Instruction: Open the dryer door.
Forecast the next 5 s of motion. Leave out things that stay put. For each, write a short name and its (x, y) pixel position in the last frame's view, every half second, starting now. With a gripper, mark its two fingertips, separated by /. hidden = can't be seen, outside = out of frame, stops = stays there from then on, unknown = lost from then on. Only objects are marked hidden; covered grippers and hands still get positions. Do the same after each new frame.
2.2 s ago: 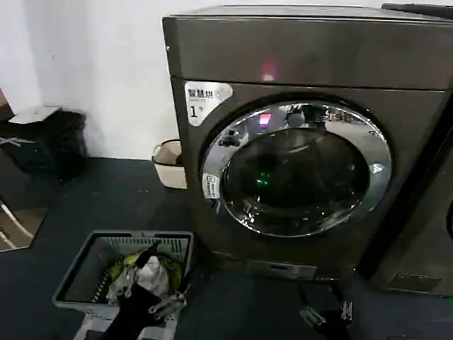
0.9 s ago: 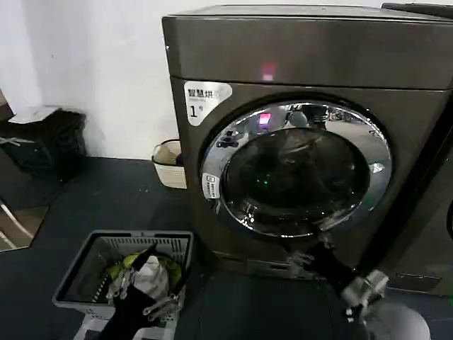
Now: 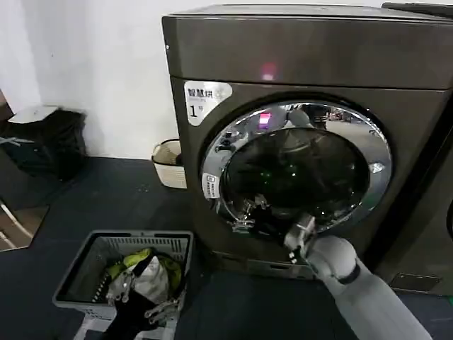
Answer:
round chrome and glass dryer door: (296, 170) (296, 170) (296, 172) (295, 187) (297, 203) (309, 219) (311, 223) (312, 224) (332, 230) (365, 240) (397, 250)
left gripper: (155, 250)/(188, 272) (154, 251)/(189, 271) (151, 248)/(181, 267) (140, 228)/(168, 244) (132, 210)/(155, 223) (138, 198)/(159, 208) (177, 196)/(196, 210) (220, 204)/(238, 226) (260, 220)/(279, 248) (300, 236)/(319, 269) (340, 252)/(360, 290)
right gripper: (216, 216)/(239, 193) (204, 204)/(225, 181) (198, 210)/(221, 184) (213, 250)/(225, 213) (233, 294)/(236, 245) (266, 337)/(267, 276) (292, 319)/(289, 266) (350, 280)/(359, 241) outside outside outside

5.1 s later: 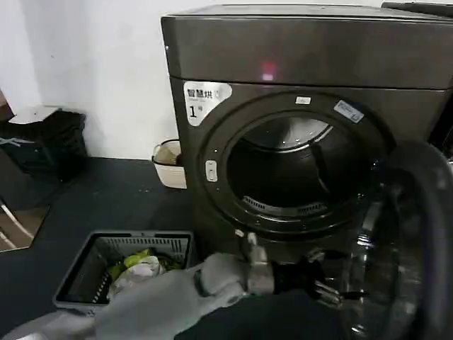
round chrome and glass dryer door: (403, 251) (418, 248) (432, 245) (441, 243) stops
left gripper: (348, 255)/(368, 294) (369, 245)/(390, 283) (391, 234)/(413, 271) (386, 228)/(408, 265) (344, 228)/(363, 267) (301, 228)/(319, 269) (244, 234)/(253, 273) (186, 240)/(187, 278) (129, 246)/(122, 282) (122, 248)/(113, 283) (115, 251)/(103, 285)

